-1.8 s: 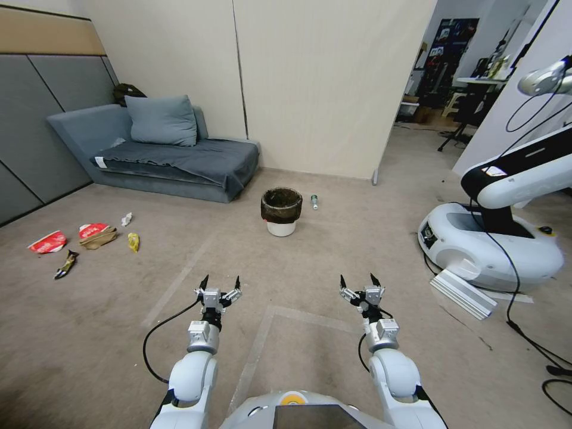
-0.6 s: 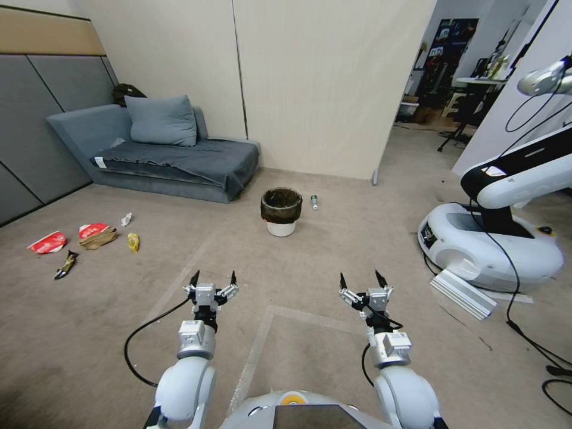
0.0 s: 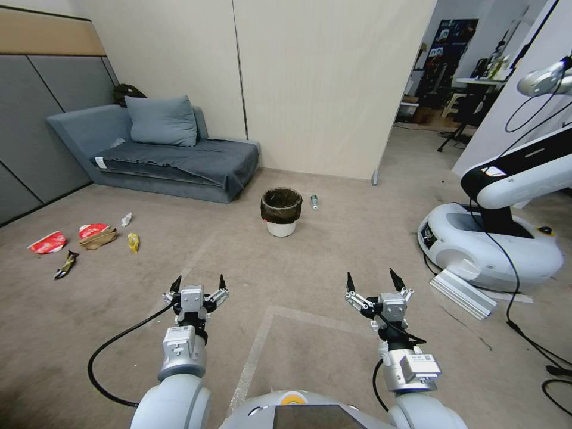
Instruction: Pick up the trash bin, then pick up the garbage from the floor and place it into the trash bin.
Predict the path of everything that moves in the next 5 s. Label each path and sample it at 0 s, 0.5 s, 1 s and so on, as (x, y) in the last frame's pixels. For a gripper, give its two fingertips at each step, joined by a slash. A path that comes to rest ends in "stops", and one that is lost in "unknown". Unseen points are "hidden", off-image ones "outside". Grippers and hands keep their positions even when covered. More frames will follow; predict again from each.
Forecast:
white trash bin with black liner: (282, 211) (282, 211) (281, 212) (281, 216) (281, 224) (282, 234) (282, 247) (282, 261) (283, 278) (284, 299) (284, 319)
plastic bottle with green label: (315, 202) (315, 202) (314, 202) (314, 205) (316, 212) (318, 220) (321, 228) (323, 238) (327, 250) (330, 263) (333, 275)

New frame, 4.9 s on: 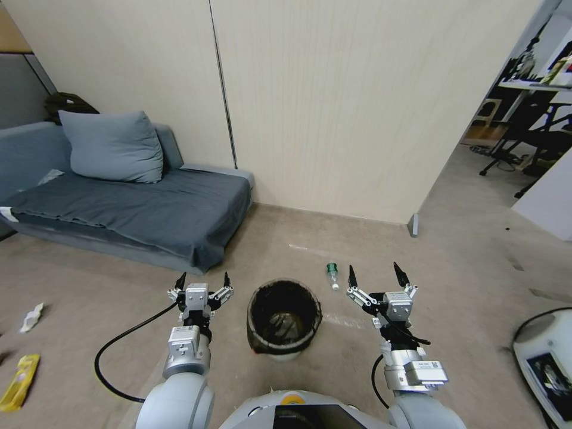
robot's left gripper: (188, 275)/(227, 274) (189, 275)/(228, 274) (192, 277)/(231, 276) (237, 309)/(270, 309) (254, 320)/(287, 322) (251, 321)/(283, 323) (250, 323)/(282, 325) (252, 324)/(283, 326) (241, 319)/(271, 319) (241, 319)/(269, 320) (249, 323)/(263, 323)

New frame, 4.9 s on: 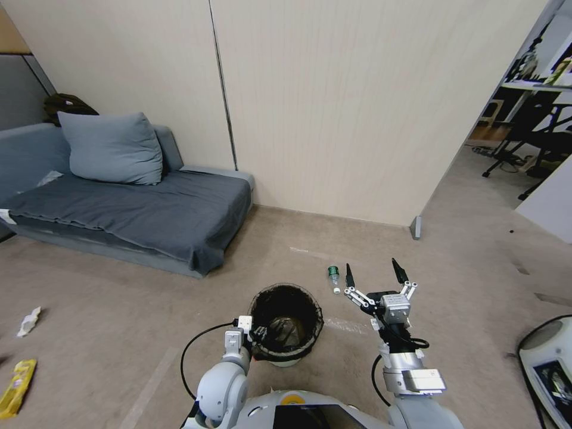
white trash bin with black liner: (285, 324) (283, 324) (280, 325) (277, 323) (271, 308) stops
plastic bottle with green label: (334, 278) (334, 278) (334, 278) (334, 278) (334, 278) (334, 278) (335, 282) (337, 286) (338, 290) stops
robot's left gripper: (248, 323)/(264, 323) (255, 325)/(257, 325) (254, 323)/(255, 323) (241, 302)/(242, 302) (232, 292)/(233, 292) (232, 293)/(233, 293) (231, 292)/(232, 292) (232, 292)/(233, 292) (231, 292)/(232, 292) (235, 287)/(236, 287) (235, 290)/(236, 290)

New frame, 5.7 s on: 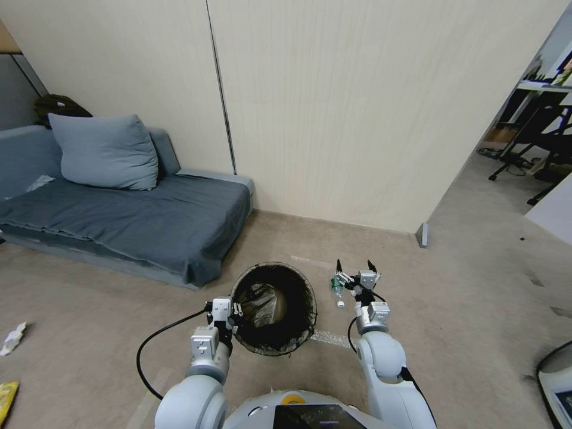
plastic bottle with green label: (338, 290) (338, 290) (338, 290) (338, 290) (338, 290) (338, 290) (338, 290) (336, 290) (337, 290) (338, 285) (333, 246)
robot's right gripper: (366, 262)/(337, 261) (356, 276)/(331, 276) (353, 288)/(329, 288) (352, 289)/(329, 289) (352, 286)/(330, 286) (350, 289)/(329, 289) (347, 297)/(327, 296) (341, 296)/(328, 296) (340, 296)/(335, 296) (340, 294)/(336, 294) (336, 250)/(330, 251)

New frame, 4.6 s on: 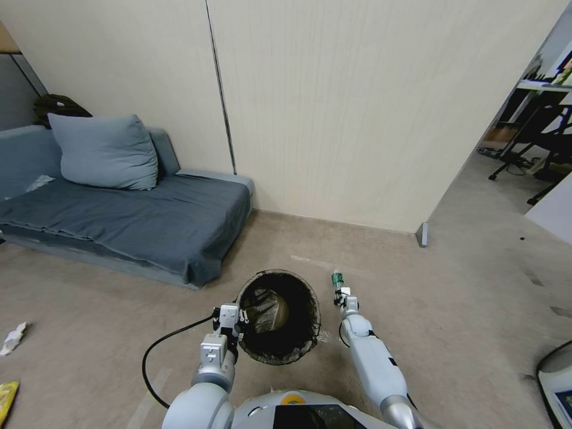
white trash bin with black liner: (278, 317) (279, 318) (274, 312) (277, 310) (276, 311) (278, 312) (278, 312) (275, 310) (272, 309) (270, 307) (267, 305)
plastic bottle with green label: (338, 284) (332, 236) (298, 253) (280, 289) (277, 296) (273, 302) (270, 306) (270, 306) stops
robot's left gripper: (242, 299)/(243, 299) (243, 299)/(244, 299) (240, 295)/(241, 295) (241, 292)/(242, 292) (244, 292)/(245, 292) (246, 293)/(247, 293) (246, 293)/(247, 293) (242, 292)/(243, 292) (235, 292)/(236, 292) (234, 291)/(235, 291) (231, 290)/(232, 290)
robot's right gripper: (341, 287)/(336, 287) (330, 245)/(324, 247) (301, 272)/(294, 276) (284, 306)/(278, 310) (282, 308)/(276, 313) (288, 304)/(270, 316) (292, 293)/(265, 312) (322, 262)/(285, 278) (358, 259)/(320, 265) (365, 263)/(329, 266) (364, 262)/(327, 266)

